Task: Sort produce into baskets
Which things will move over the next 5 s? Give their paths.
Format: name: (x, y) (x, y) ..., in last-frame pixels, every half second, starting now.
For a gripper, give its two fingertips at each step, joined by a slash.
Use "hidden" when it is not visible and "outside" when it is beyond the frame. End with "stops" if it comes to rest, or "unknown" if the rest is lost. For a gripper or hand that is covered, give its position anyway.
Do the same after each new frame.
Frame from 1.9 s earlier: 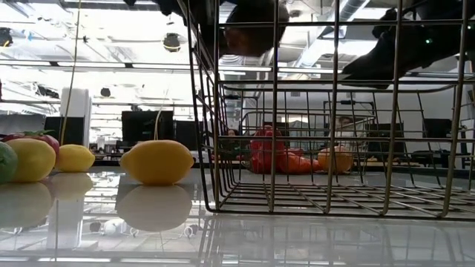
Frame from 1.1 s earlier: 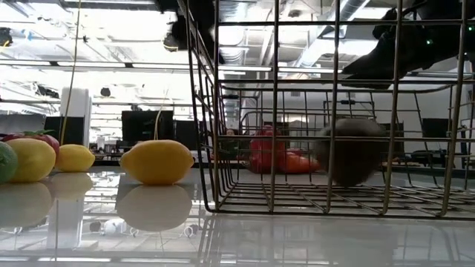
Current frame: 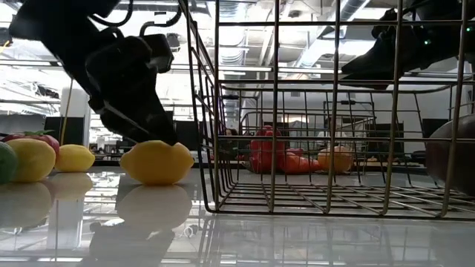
large orange-yellow lemon: (157, 162) (154, 162) (167, 117) (194, 34) (286, 12) (344, 84) (406, 164) (414, 168) stops
green lime: (1, 162) (1, 162) (1, 162) (1, 162) (1, 162) (1, 162) (1, 162) (1, 162) (1, 162) (0, 162) (58, 116)
robot's left gripper: (168, 151)/(177, 142) (166, 157)/(171, 152) (161, 155)/(163, 150) (205, 40)/(210, 23) (295, 21)/outside (304, 37)/outside (195, 45)/(197, 23) (64, 104)/(38, 91) (3, 123)/outside (11, 152)/outside (13, 149)/outside

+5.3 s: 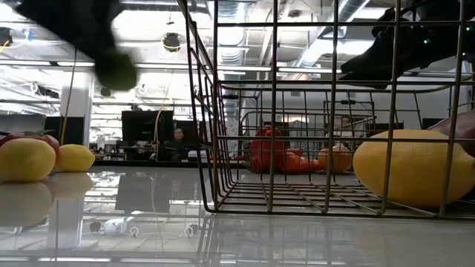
large orange-yellow lemon: (414, 168) (414, 168) (423, 167) (431, 165) (430, 165) (430, 165) (430, 165) (428, 165) (420, 164) stops
green lime: (117, 70) (214, 122) (316, 161) (361, 168) stops
yellow lemon with green stem: (27, 160) (27, 160) (27, 160) (27, 160) (31, 152) (109, 100) (221, 25) (295, 125) (304, 163) stops
red tomato: (29, 153) (29, 153) (29, 153) (29, 153) (29, 153) (29, 153) (29, 153) (29, 153) (29, 153) (40, 148) (53, 141)
robot's left gripper: (129, 70)/(119, 72) (254, 41)/(256, 29) (200, 54)/(193, 29) (70, 115)/(29, 119) (49, 154)/outside (81, 137)/(62, 142) (247, 3)/outside (255, 20)/outside (115, 92)/(114, 88) (59, 121)/(56, 126) (36, 154)/(32, 161)
robot's right gripper: (341, 70)/(340, 81) (342, 72)/(340, 83) (343, 74)/(341, 84) (338, 80)/(337, 90) (333, 83)/(333, 93) stops

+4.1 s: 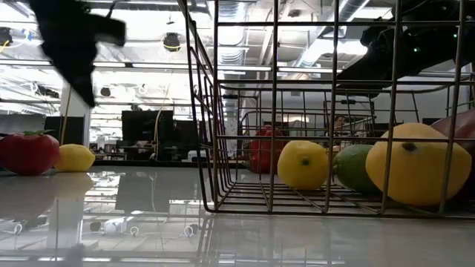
yellow lemon with green stem: (304, 165) (303, 165) (302, 165) (302, 165) (302, 165) (306, 166) (322, 166) stops
red tomato: (29, 153) (42, 146) (55, 140) (97, 113) (230, 43) (273, 119) (272, 155) stops
small yellow lemon: (72, 158) (72, 158) (72, 158) (72, 158) (72, 158) (72, 158) (72, 158) (72, 158) (75, 158) (127, 116) (220, 44)
robot's left gripper: (94, 107)/(95, 105) (50, 126)/(46, 133) (35, 154)/(31, 161) (123, 116)/(126, 103) (242, 43)/(248, 4) (236, 51)/(241, 18) (123, 108)/(124, 114) (88, 136)/(97, 141) (67, 156)/(76, 162) (114, 137)/(119, 135) (225, 41)/(226, 17)

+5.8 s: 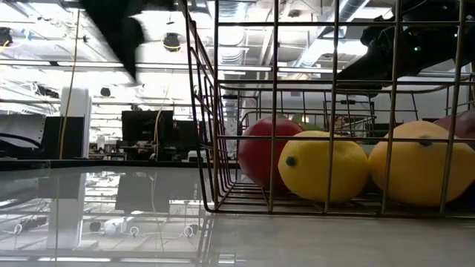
yellow lemon with green stem: (324, 167) (324, 167) (324, 167) (324, 167) (324, 167) (324, 167) (324, 167) (330, 167) (333, 167) stops
red tomato: hidden hidden hidden hidden hidden (193, 22) (241, 29) (254, 116) (256, 142) (258, 148) (258, 150)
robot's left gripper: (140, 83)/(133, 72) (1, 120)/outside outside outside outside (160, 70)/(155, 57) (268, 28)/outside (157, 61)/(143, 18) outside outside outside
robot's right gripper: (335, 81)/(332, 91) (334, 79)/(331, 89) (334, 79)/(331, 89) (334, 77)/(331, 88) (333, 75)/(330, 86) (333, 75)/(330, 86) (334, 76)/(331, 88) (335, 77)/(331, 87) (332, 68)/(328, 79) stops

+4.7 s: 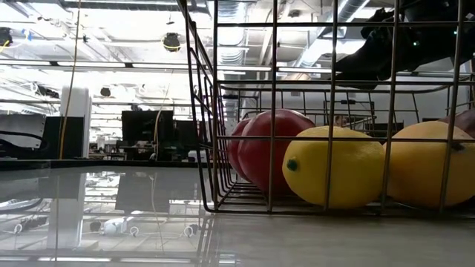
green lime: hidden hidden hidden (0, 74) (153, 27) (227, 55) (240, 105) (241, 109) stops
robot's left gripper: outside outside outside outside (173, 36)/(172, 17) (252, 41)/(257, 22) (222, 42)/(222, 26) (174, 57)/(173, 44) (143, 66)/(139, 58) (119, 70)/(106, 56) (107, 57)/(83, 43)
robot's right gripper: (332, 70)/(329, 82) (332, 70)/(329, 82) (331, 68)/(328, 80) (331, 68)/(328, 80) (332, 71)/(329, 83) (332, 72)/(329, 83) (340, 61)/(335, 75) (363, 57)/(357, 71) (365, 70)/(365, 82) (368, 61)/(364, 74) (366, 71)/(366, 88)

